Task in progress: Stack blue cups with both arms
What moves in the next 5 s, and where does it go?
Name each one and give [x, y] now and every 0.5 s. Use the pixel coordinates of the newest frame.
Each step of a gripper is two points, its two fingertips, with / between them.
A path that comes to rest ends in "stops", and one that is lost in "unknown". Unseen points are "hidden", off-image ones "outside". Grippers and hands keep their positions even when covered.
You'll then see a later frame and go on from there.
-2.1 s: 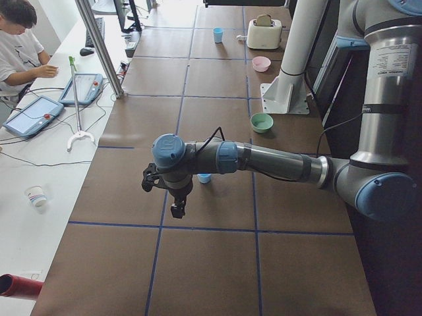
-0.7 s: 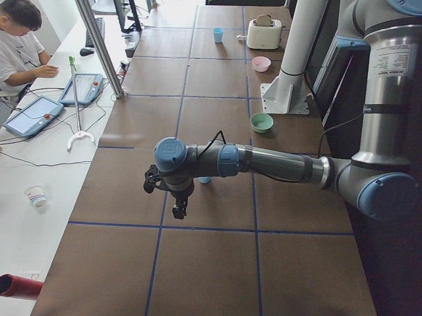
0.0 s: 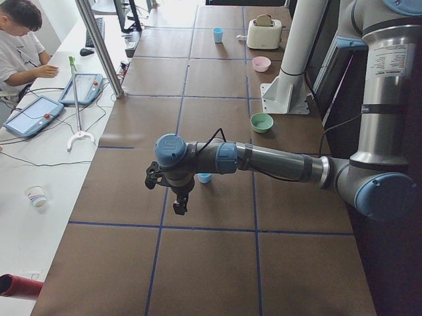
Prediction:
light blue cup: [205, 174] [205, 174] [205, 174] [205, 174] [205, 174] [202, 159] [200, 127] [201, 94] [202, 93] stops
robot's left gripper: [185, 210]/[191, 187] [190, 197]/[195, 177] [200, 189]/[204, 171] [204, 188]/[207, 170] [205, 187]/[207, 171] [204, 179]/[205, 172] [198, 128]/[198, 127] [203, 92]/[203, 92] [204, 89]/[204, 89] [204, 93]/[204, 92] [204, 94]/[204, 93]

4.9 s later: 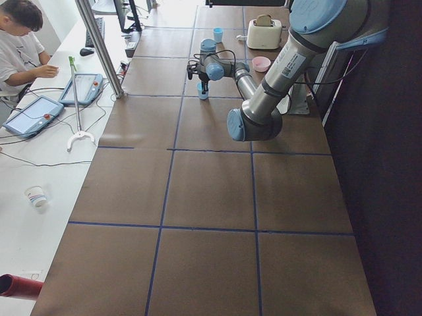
robot's left gripper: [204, 94]/[204, 93] [202, 93]/[201, 85] [200, 93]/[199, 80] [199, 93]/[197, 81] [199, 94]/[197, 81] [199, 94]/[197, 82] [199, 96]/[197, 83] [197, 96]/[195, 83] [192, 95]/[190, 82] [186, 97]/[185, 83] [187, 100]/[186, 86]
robot's right gripper: [211, 7]/[208, 4] [211, 8]/[208, 4] [213, 15]/[211, 11] [217, 25]/[216, 21] [218, 29]/[217, 25] [219, 33]/[218, 28] [217, 34]/[217, 33] [210, 34]/[210, 34] [202, 49]/[202, 49] [204, 65]/[204, 65] [205, 73]/[205, 72]

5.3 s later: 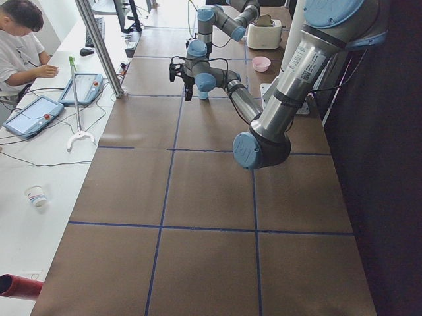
robot's left gripper: [187, 100]/[186, 86] [187, 100]/[186, 86] [187, 100]/[186, 86] [187, 101]/[186, 87] [181, 127]/[185, 114] [158, 174]/[169, 158] [155, 211]/[165, 189] [157, 212]/[165, 189] [159, 208]/[166, 185] [172, 211]/[178, 188] [186, 221]/[190, 198]
robot's right gripper: [205, 74]/[205, 74] [204, 75]/[204, 74] [204, 76]/[204, 74] [201, 74]/[204, 67] [197, 45]/[197, 38] [198, 23]/[196, 17] [201, 10]/[199, 5] [203, 7]/[201, 3] stops

